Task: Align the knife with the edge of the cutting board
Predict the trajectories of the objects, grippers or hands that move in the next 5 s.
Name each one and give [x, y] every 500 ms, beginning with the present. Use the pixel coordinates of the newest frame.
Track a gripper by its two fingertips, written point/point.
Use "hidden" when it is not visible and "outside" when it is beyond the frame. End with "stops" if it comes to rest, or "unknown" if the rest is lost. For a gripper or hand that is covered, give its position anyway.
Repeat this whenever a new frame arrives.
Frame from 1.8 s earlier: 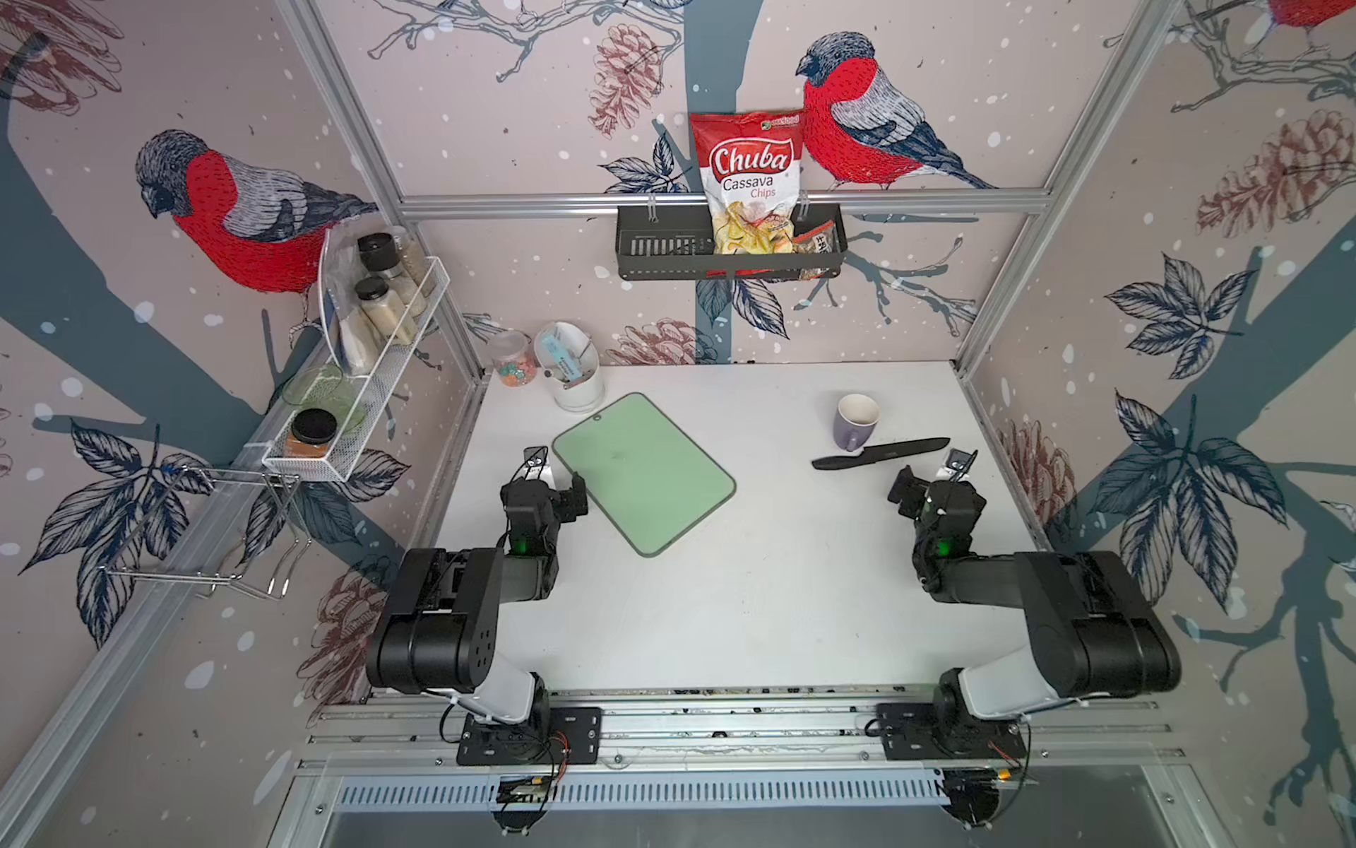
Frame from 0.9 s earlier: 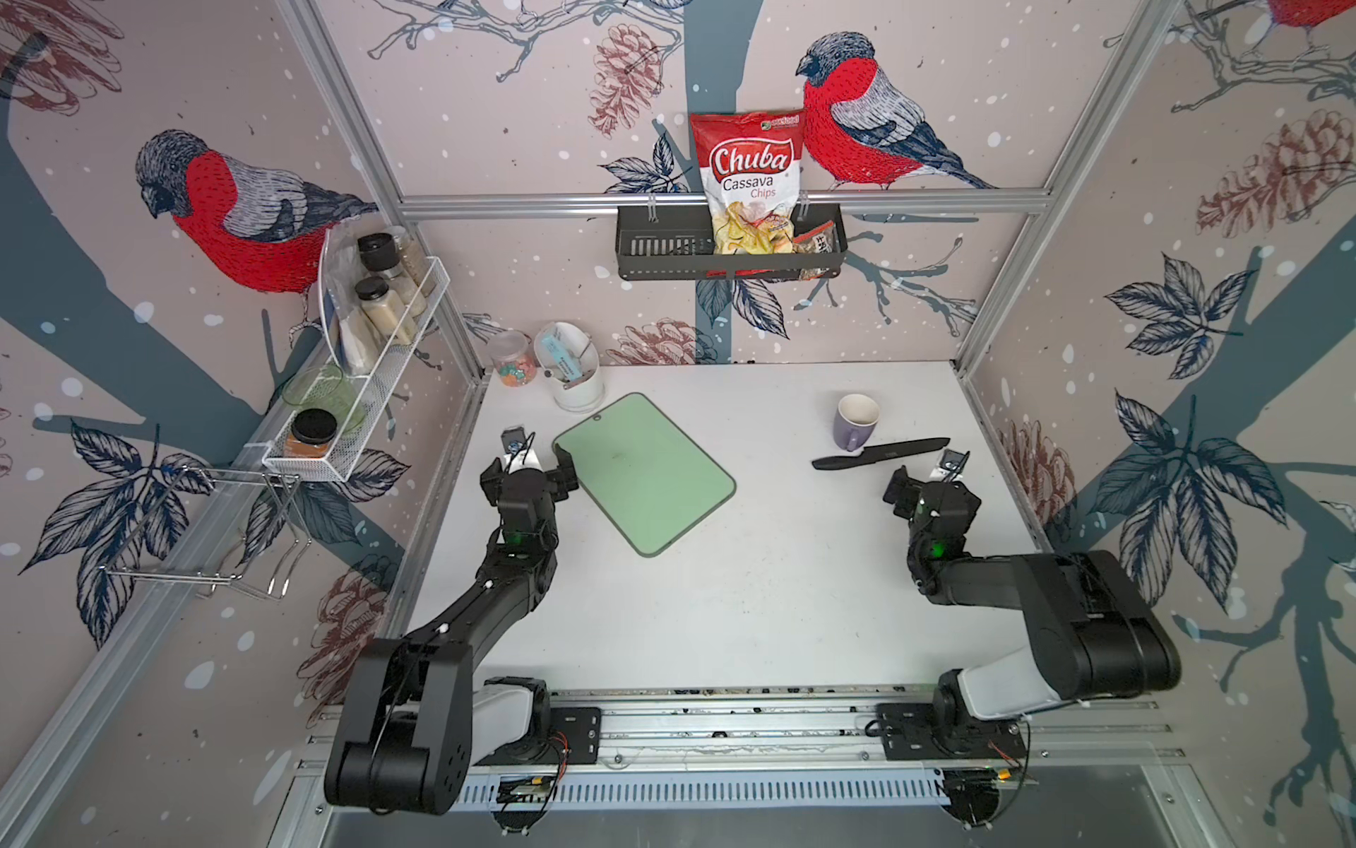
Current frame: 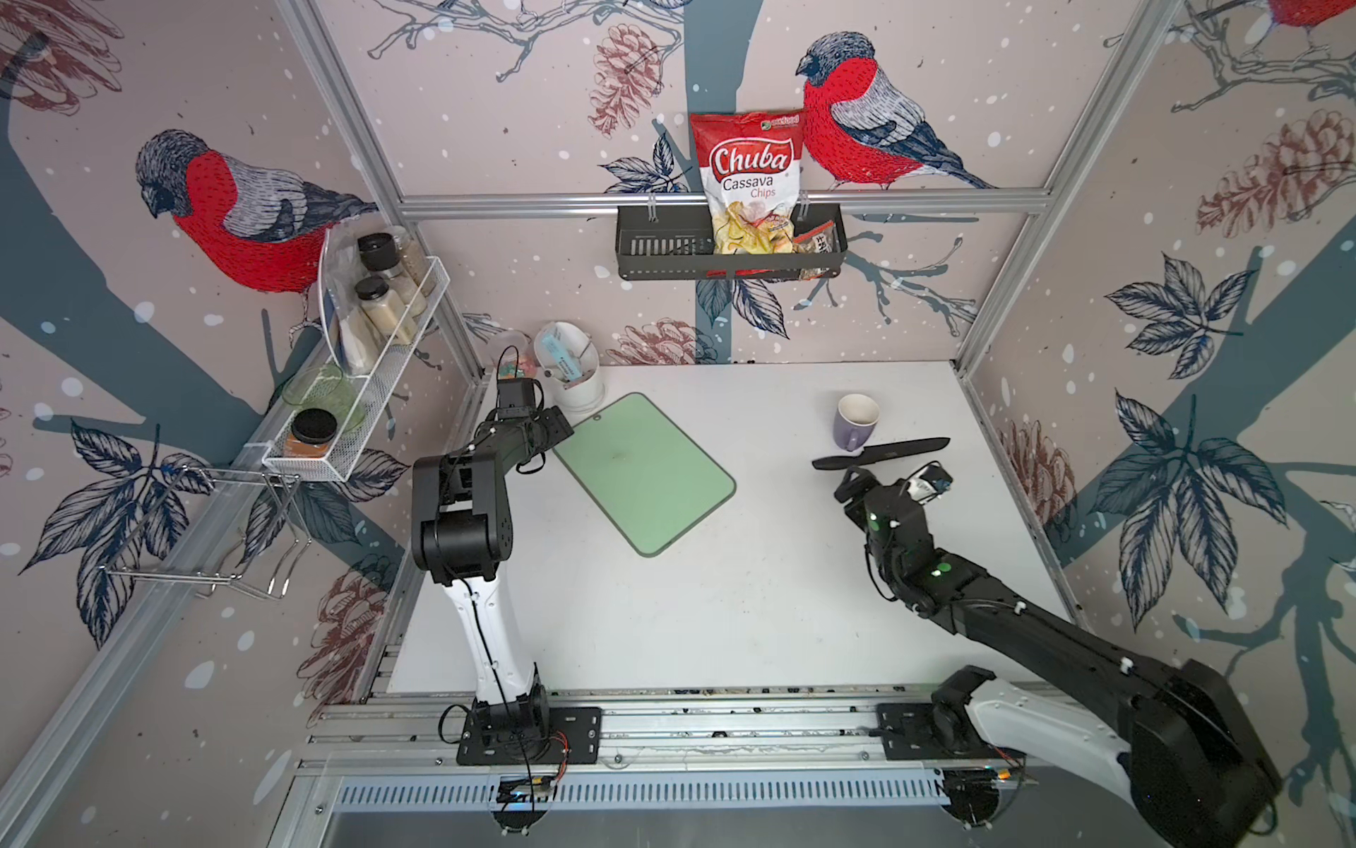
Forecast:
green cutting board: [644, 471] [644, 471] [646, 471] [650, 476] [658, 487] [675, 497] [692, 505] [700, 510] stops
robot's left gripper: [534, 441]/[564, 422] [545, 431]/[568, 409] [564, 412]/[580, 390] [587, 407]/[604, 385] [587, 443]/[606, 422] [594, 479]/[616, 460] [604, 506]/[626, 489] [609, 515]/[631, 498] [611, 527]/[634, 510] stops
robot's right gripper: [853, 469]/[886, 501] [744, 505]/[789, 523] [715, 505]/[757, 522] [714, 492]/[753, 513] [725, 467]/[757, 493] [739, 447]/[773, 471] [748, 445]/[782, 466] [794, 447]/[834, 473] [824, 448]/[864, 476] [838, 453]/[878, 479] [852, 497]/[895, 520]

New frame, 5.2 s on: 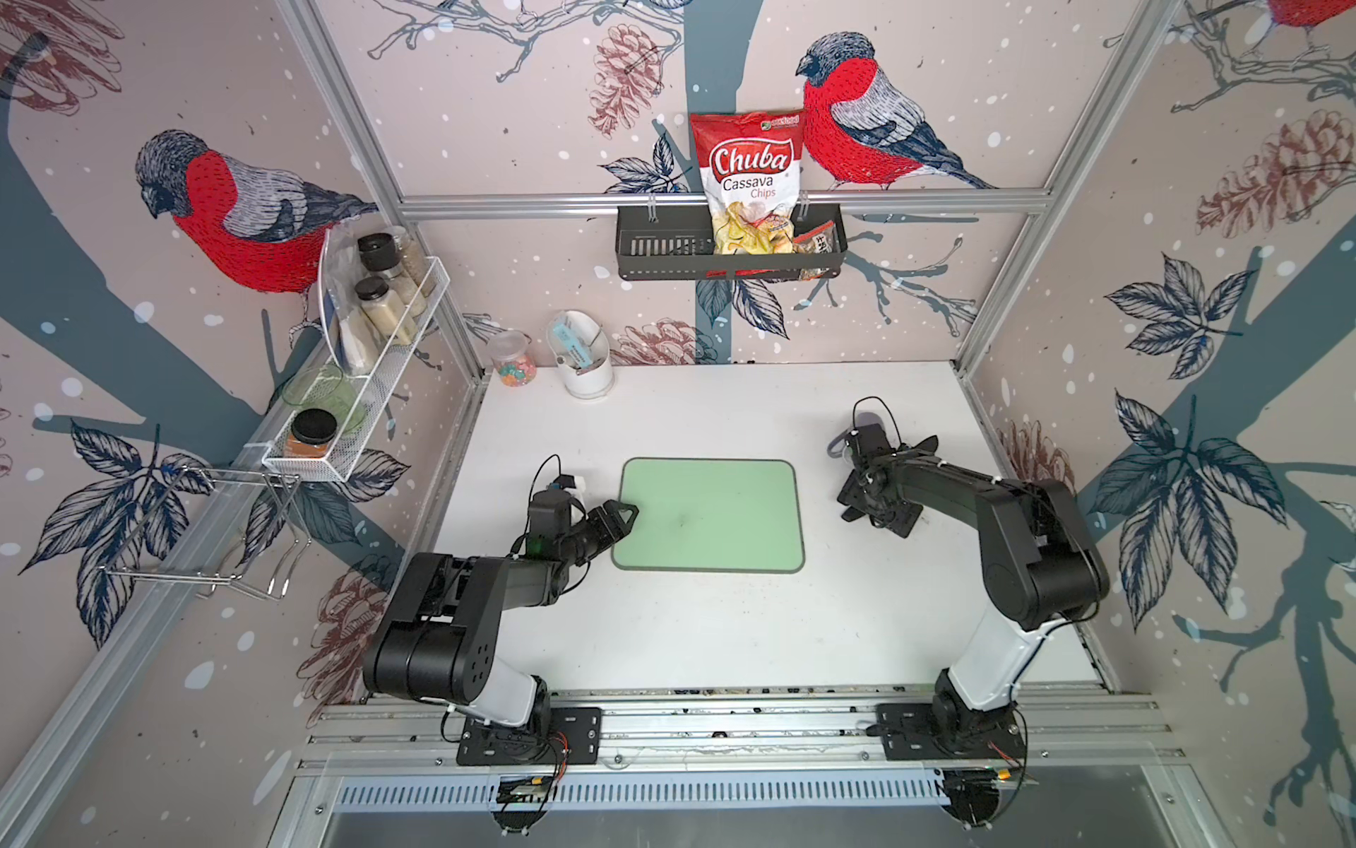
black knife: [892, 477] [907, 485] [916, 493] [921, 501] [918, 508] [897, 509] [807, 534] stops
robot's left gripper: [614, 530]/[637, 514] [614, 530]/[637, 514] [611, 547]/[637, 529] [587, 547]/[620, 535] [565, 557]/[600, 544] stops
robot's right gripper: [856, 500]/[898, 523] [884, 511]/[921, 534] [907, 508]/[943, 536] [905, 509]/[932, 528] [907, 517]/[918, 525] [889, 529]/[897, 537] [829, 542]/[833, 544] [800, 534]/[827, 542] [791, 537]/[820, 534] [793, 533]/[832, 534] [781, 529]/[813, 531]

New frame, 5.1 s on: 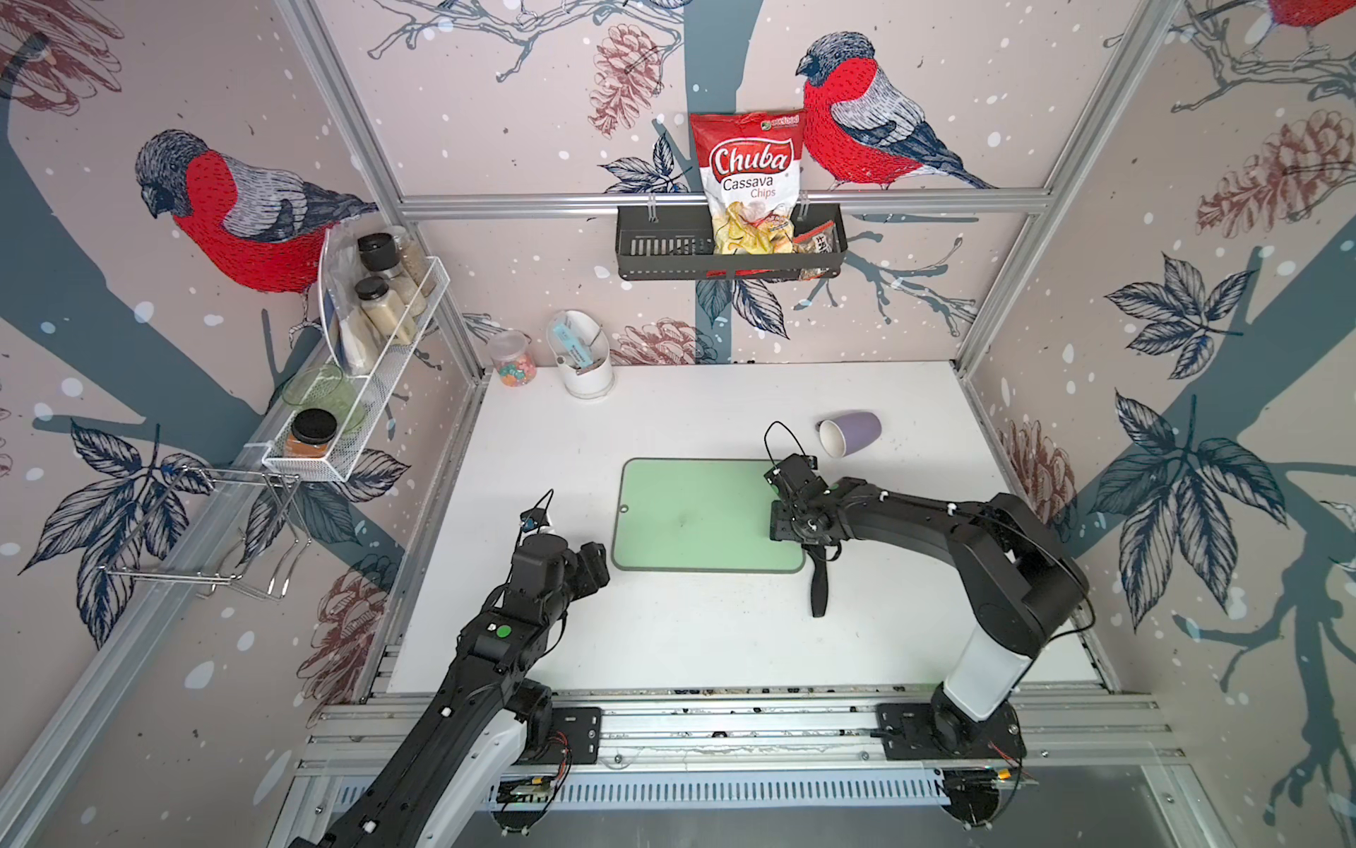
robot's right gripper: [779, 527]/[814, 531] [786, 538]/[824, 541] [800, 569]/[837, 568] [804, 579]/[825, 579] [820, 578]/[828, 581] [828, 586]/[829, 587] [807, 571]/[836, 580] [805, 578]/[828, 582] [813, 574]/[818, 575] [815, 574]/[820, 575] [784, 570]/[789, 570]

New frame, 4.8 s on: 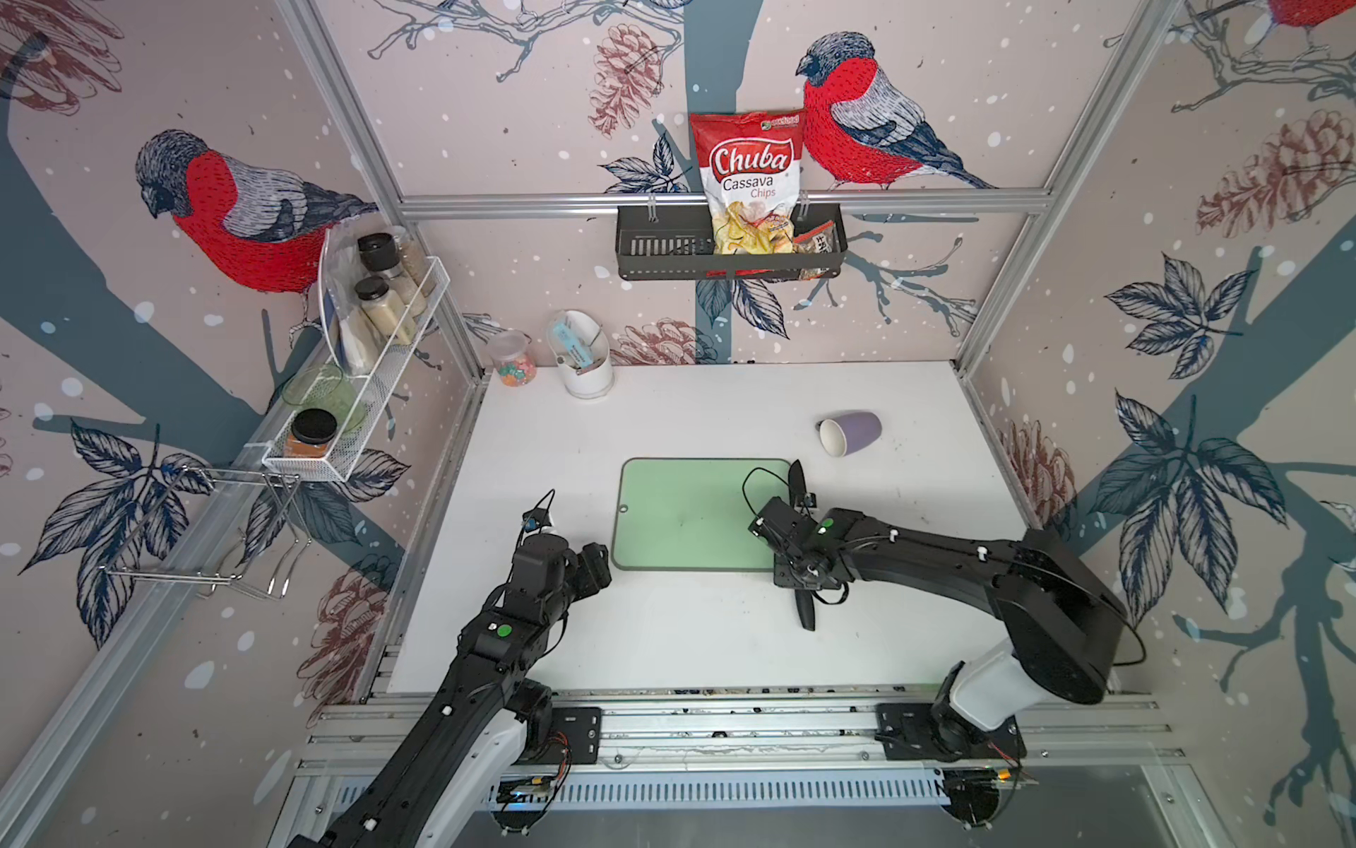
robot's left gripper: [566, 562]/[604, 548] [566, 562]/[604, 548] [566, 562]/[604, 548] [566, 563]/[605, 549] [567, 560]/[605, 546] [567, 560]/[605, 546] [567, 560]/[605, 546] [567, 560]/[605, 546] [564, 558]/[603, 544] [549, 503]/[597, 491] [532, 494]/[583, 494]
robot's right gripper: [795, 570]/[801, 571] [780, 571]/[785, 571] [783, 578]/[788, 578] [783, 575]/[789, 576] [778, 578]/[798, 581] [781, 581]/[799, 584] [782, 581]/[798, 584] [767, 572]/[808, 581] [832, 500]/[880, 523] [899, 485]/[952, 510] [918, 488]/[970, 511]

